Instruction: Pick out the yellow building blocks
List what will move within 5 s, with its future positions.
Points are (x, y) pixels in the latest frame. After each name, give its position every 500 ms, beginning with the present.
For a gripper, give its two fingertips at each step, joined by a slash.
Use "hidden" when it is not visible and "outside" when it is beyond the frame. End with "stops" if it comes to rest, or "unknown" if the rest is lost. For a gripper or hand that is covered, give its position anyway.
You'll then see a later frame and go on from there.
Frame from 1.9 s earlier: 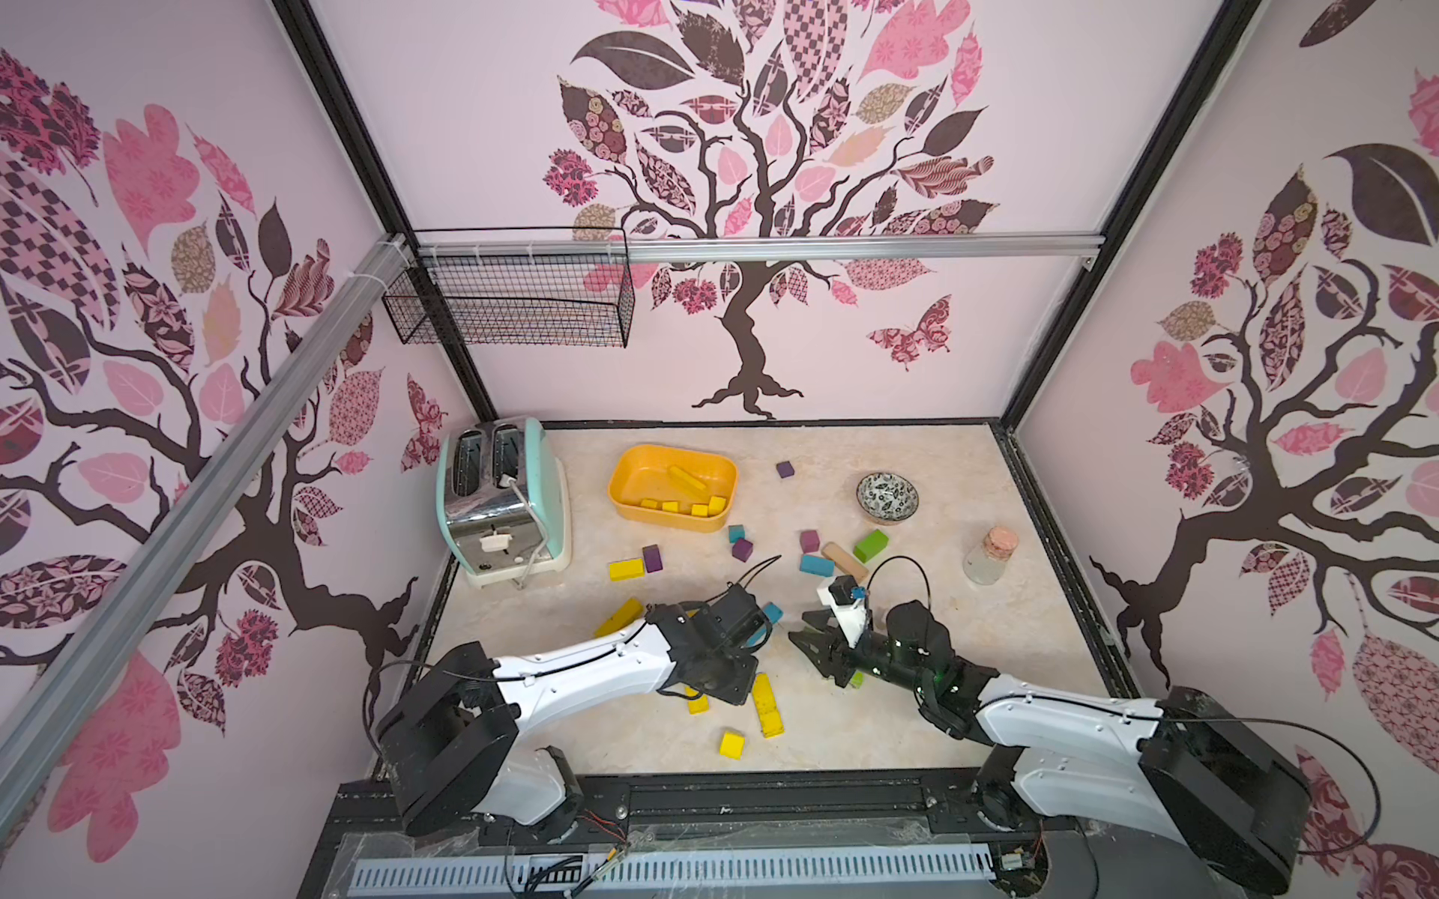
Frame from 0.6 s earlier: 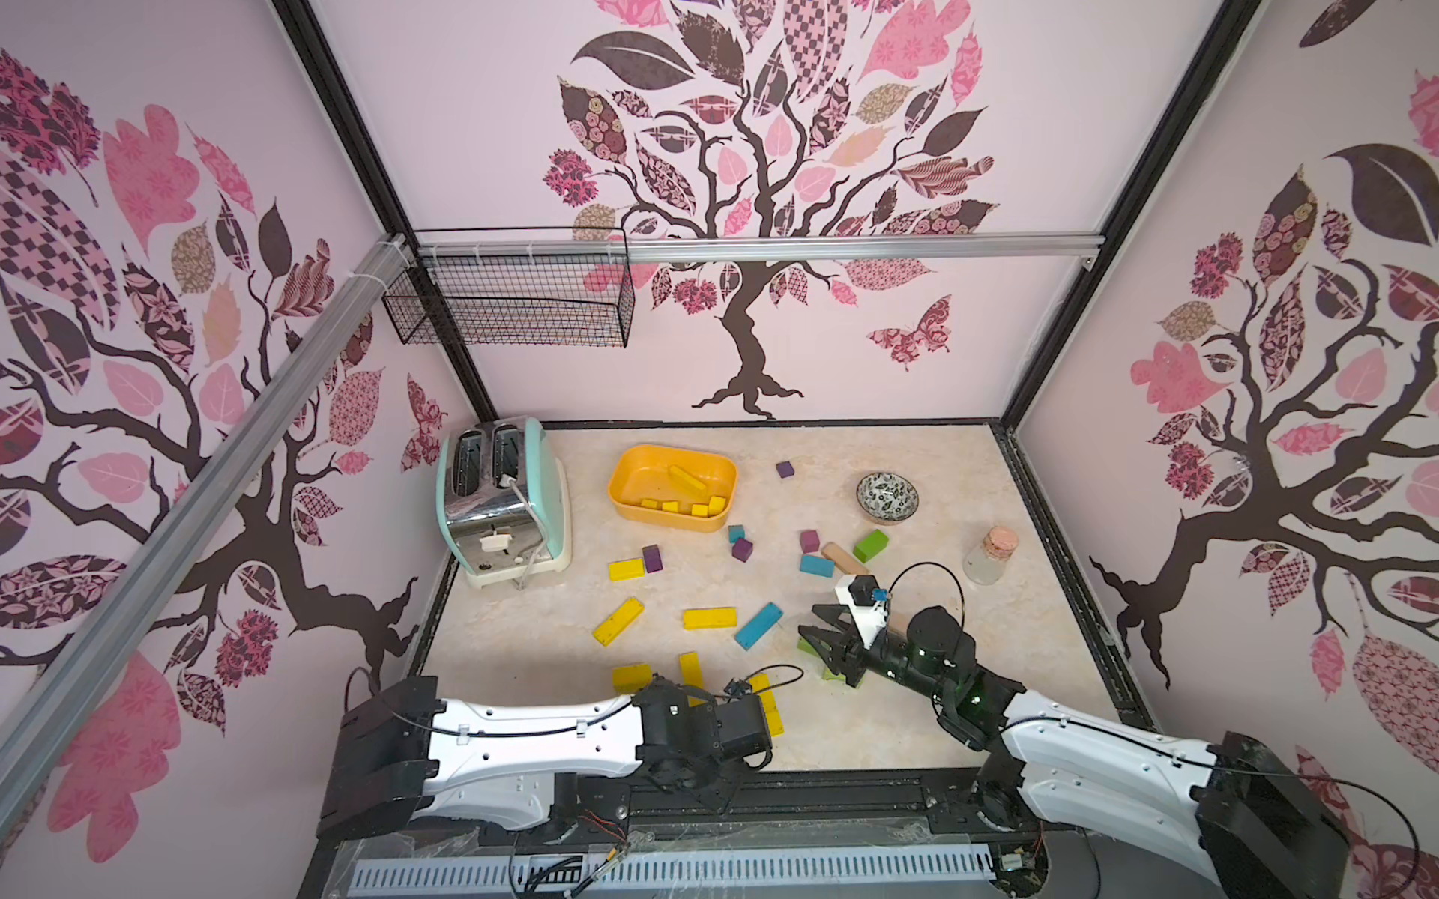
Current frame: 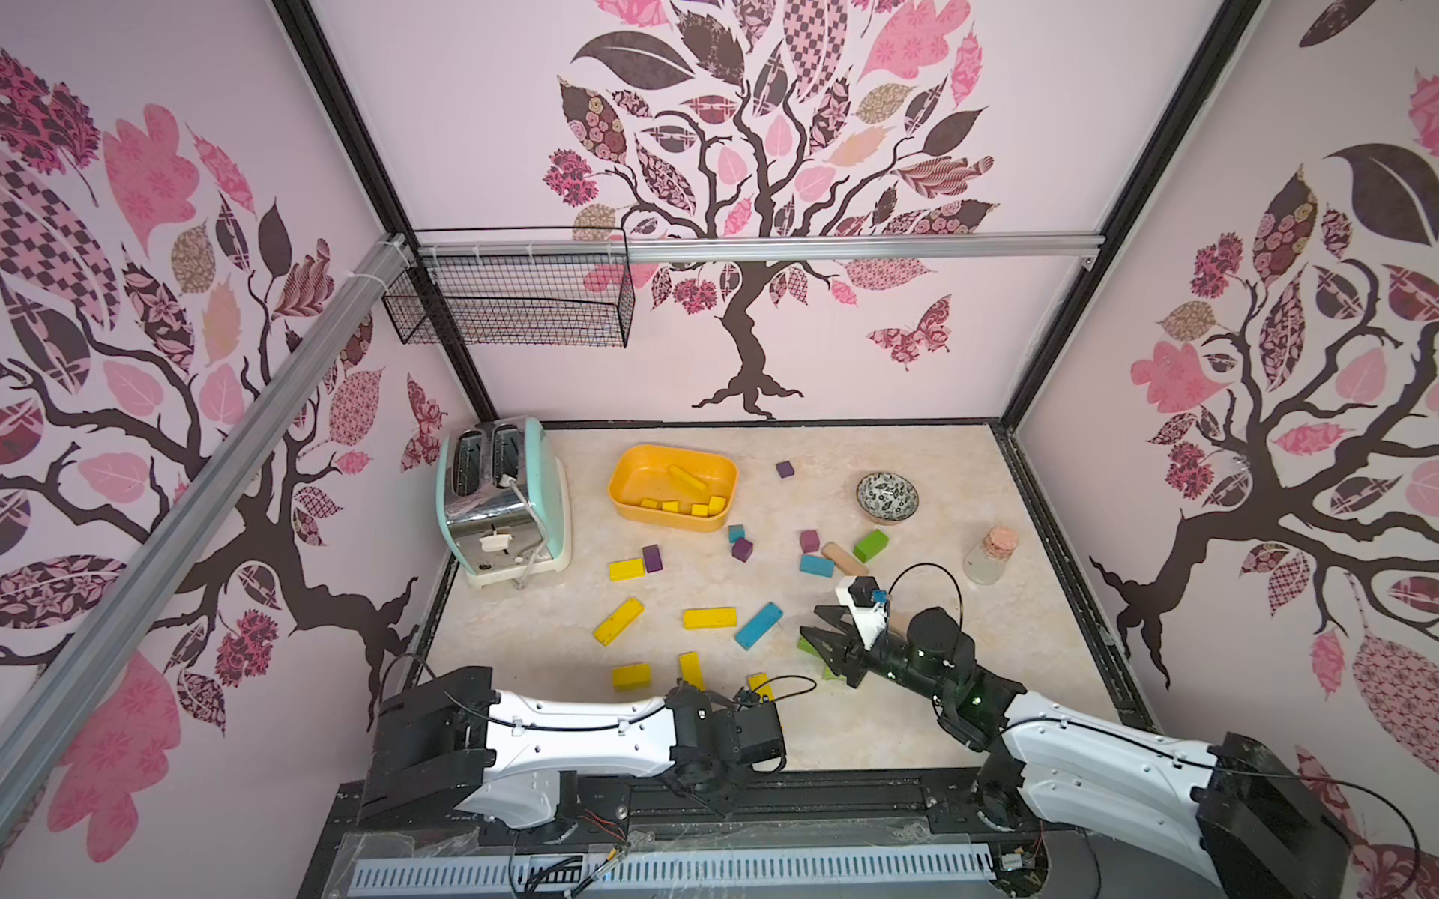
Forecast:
robot's left gripper: (702, 782)/(731, 801) (699, 784)/(723, 800) (697, 689)/(722, 696) (667, 515)/(690, 515) (653, 474)/(675, 472) (650, 465)/(680, 461) (638, 471)/(670, 467) (629, 555)/(663, 554) (597, 587)/(635, 583) (574, 596)/(616, 588) (564, 592)/(606, 582)
robot's right gripper: (800, 631)/(815, 612) (801, 630)/(816, 611) (790, 623)/(804, 607) (752, 577)/(767, 562) (739, 568)/(755, 554) (739, 572)/(755, 557) (741, 574)/(757, 559) (743, 607)/(759, 593) (694, 645)/(709, 622) (654, 659)/(666, 631) (638, 680)/(646, 648)

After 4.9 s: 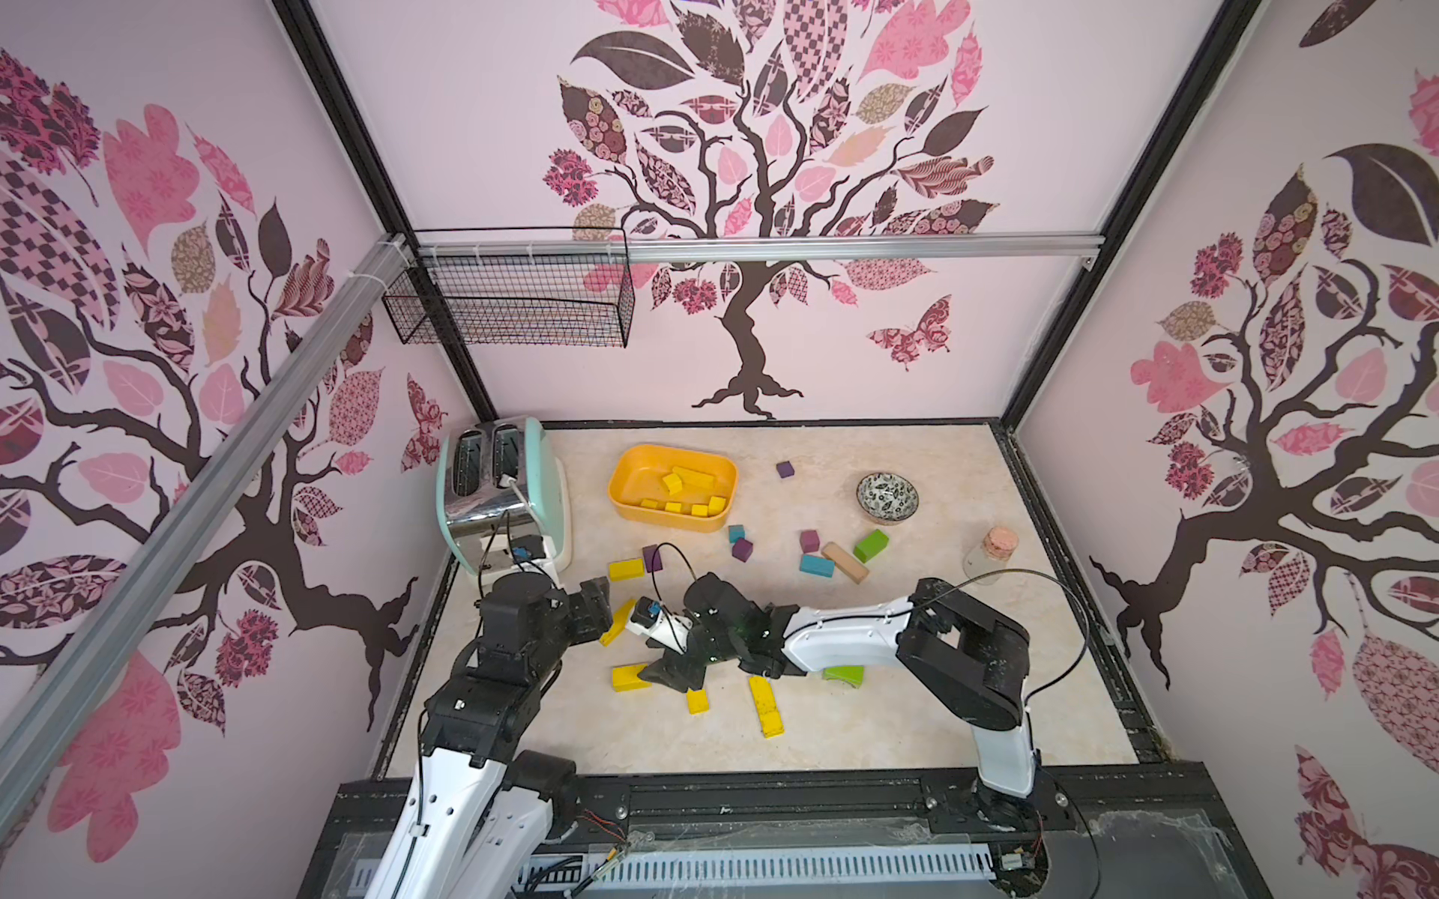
short thick yellow block: (630, 674) (630, 674) (632, 676) (637, 658) (683, 578) (699, 507) (695, 485) stops
robot's left gripper: (566, 592)/(607, 582) (561, 591)/(603, 581) (559, 591)/(601, 580) (556, 592)/(599, 580) (568, 595)/(609, 585) (613, 544)/(654, 541) (618, 539)/(664, 541) (615, 538)/(661, 539) (625, 544)/(669, 545) (647, 566)/(685, 565) (663, 615)/(702, 616)
robot's right gripper: (639, 678)/(648, 647) (632, 689)/(637, 656) (634, 699)/(636, 674) (642, 678)/(645, 657) (679, 605)/(687, 586) (699, 524)/(710, 512) (686, 493)/(706, 477) (687, 495)/(707, 479) (690, 485)/(711, 469) (736, 537)/(756, 521) (762, 576)/(782, 562)

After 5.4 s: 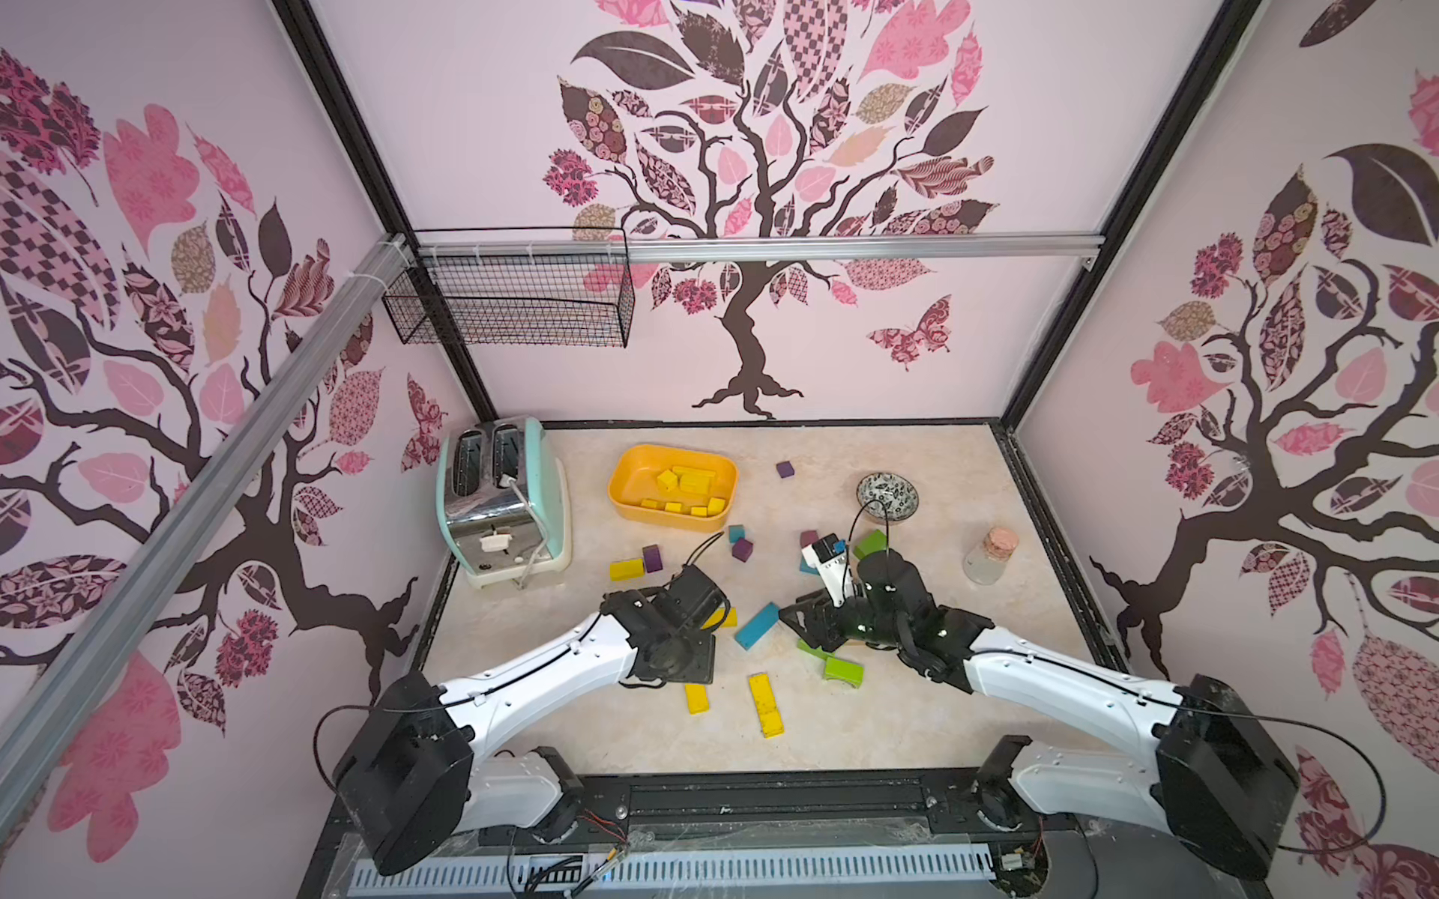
robot's left gripper: (669, 665)/(707, 667) (679, 688)/(714, 689) (678, 695)/(710, 695) (679, 696)/(704, 696) (676, 697)/(698, 697) (676, 697)/(697, 698) (676, 695)/(695, 695) (677, 688)/(696, 688) (675, 663)/(694, 662) (667, 602)/(685, 600) (658, 550)/(675, 549)
robot's right gripper: (778, 616)/(796, 604) (775, 646)/(791, 633) (783, 677)/(799, 665) (784, 676)/(800, 663) (784, 678)/(800, 665) (783, 679)/(799, 665) (783, 679)/(799, 665) (778, 672)/(794, 657) (767, 655)/(784, 640) (738, 610)/(757, 593) (731, 585)/(752, 567)

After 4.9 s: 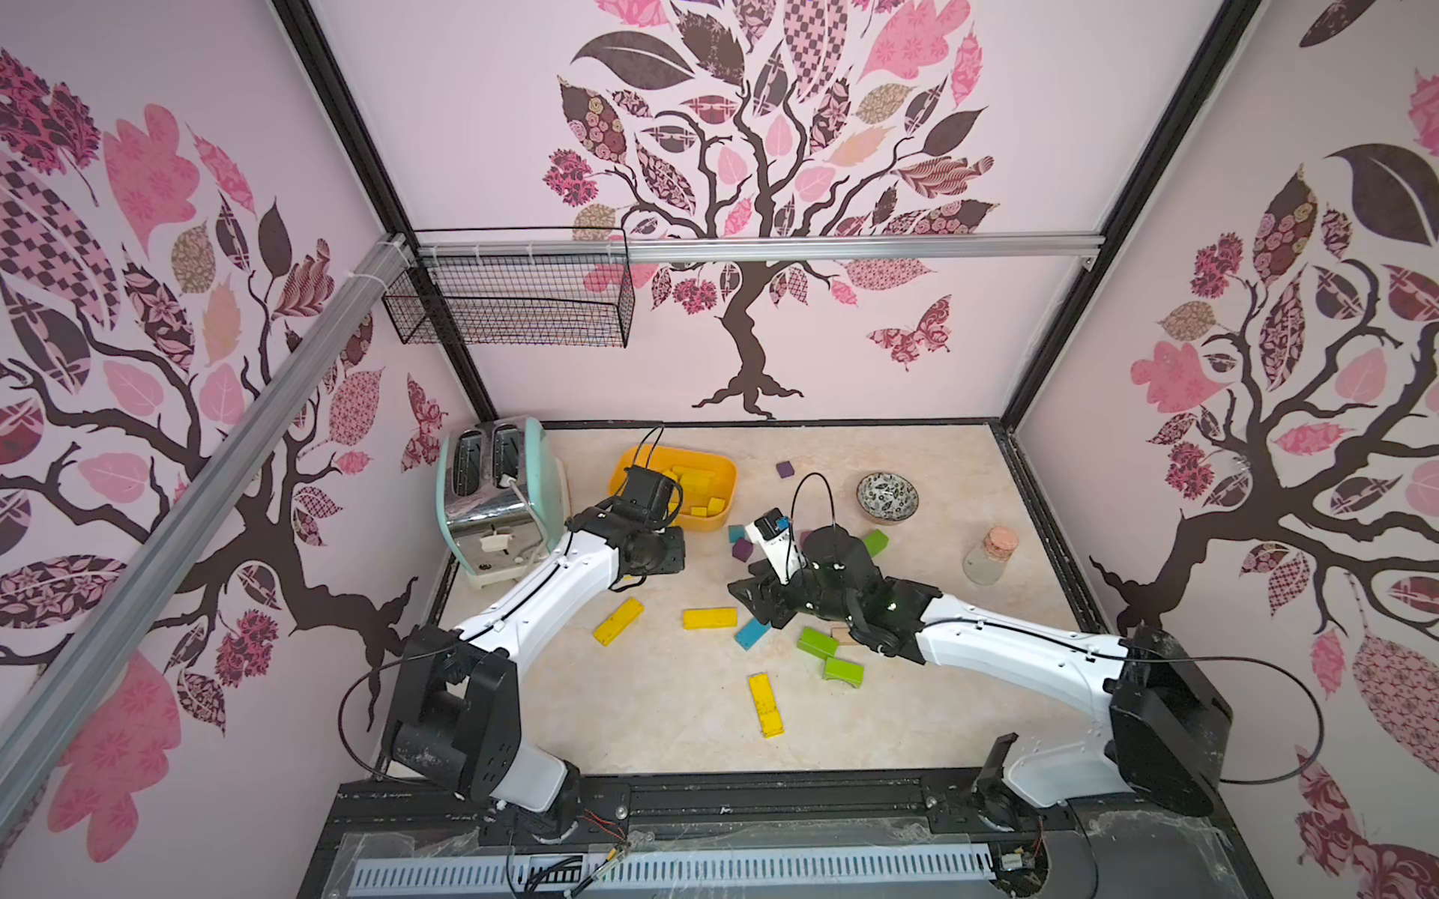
robot's left gripper: (658, 557)/(675, 556) (666, 533)/(682, 532) (668, 503)/(684, 501) (648, 471)/(662, 466) (638, 471)/(658, 459) (638, 469)/(657, 458) (641, 463)/(663, 452) (649, 478)/(673, 472) (656, 550)/(682, 547) (651, 590)/(679, 587) (653, 593)/(682, 590)
robot's right gripper: (730, 587)/(750, 569) (726, 564)/(748, 547) (731, 550)/(754, 535) (728, 552)/(751, 537) (720, 548)/(742, 534) (721, 551)/(743, 538) (723, 559)/(744, 549) (735, 604)/(755, 592) (758, 641)/(778, 631) (769, 653)/(792, 646) (766, 687)/(790, 677)

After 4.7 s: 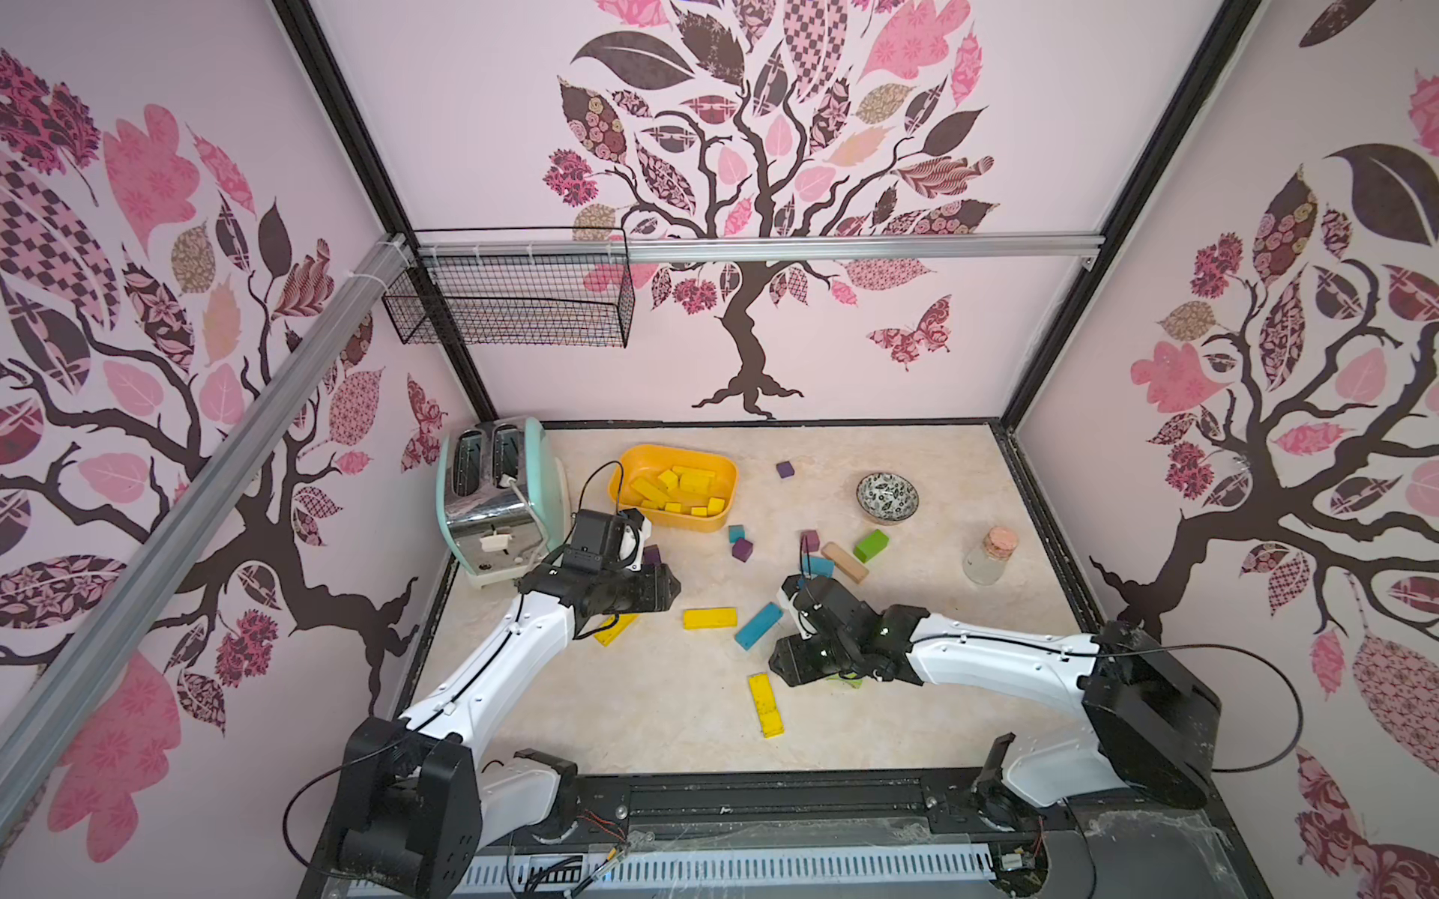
long yellow block: (764, 703) (764, 703) (764, 703) (764, 701) (764, 699) (746, 637) (724, 560) (714, 524) (703, 489) (688, 469) (666, 473)
robot's left gripper: (651, 590)/(680, 589) (652, 593)/(682, 590) (652, 593)/(683, 590) (653, 594)/(684, 590) (653, 594)/(684, 591) (642, 579)/(675, 575) (612, 533)/(646, 525) (602, 466)/(636, 457) (591, 458)/(622, 447) (607, 472)/(634, 458) (610, 472)/(636, 456)
robot's right gripper: (770, 667)/(793, 659) (761, 689)/(785, 677) (749, 701)/(772, 686) (755, 705)/(774, 691) (757, 703)/(772, 691) (721, 656)/(736, 644) (711, 561)/(726, 551) (686, 489)/(701, 481) (681, 465)/(695, 458) (666, 454)/(678, 451) (643, 461)/(659, 456)

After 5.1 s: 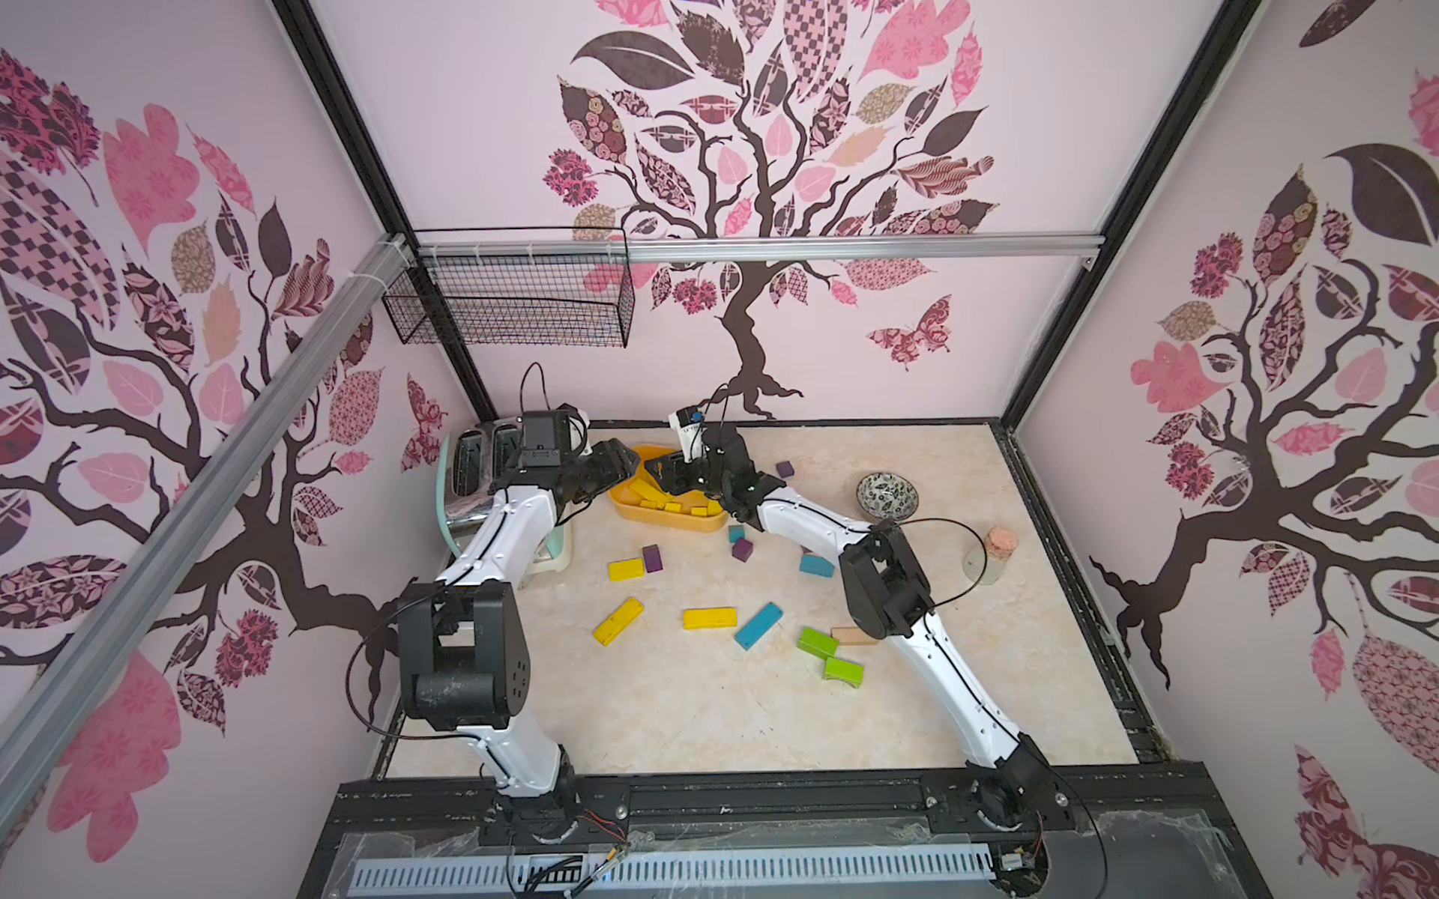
robot's left gripper: (611, 472)/(637, 456) (613, 474)/(638, 458) (653, 478)/(685, 474) (604, 538)/(640, 531) (598, 566)/(633, 558) (612, 571)/(649, 567) (602, 568)/(642, 565) (606, 574)/(645, 570) (610, 573)/(644, 570) (606, 565)/(639, 562) (603, 542)/(637, 537)
robot's right gripper: (644, 462)/(660, 457) (657, 454)/(675, 447) (706, 498)/(725, 487) (726, 530)/(745, 518) (708, 559)/(726, 546) (696, 591)/(712, 576) (696, 595)/(713, 580) (696, 598)/(713, 584) (696, 601)/(713, 587) (698, 602)/(716, 590) (701, 576)/(718, 566)

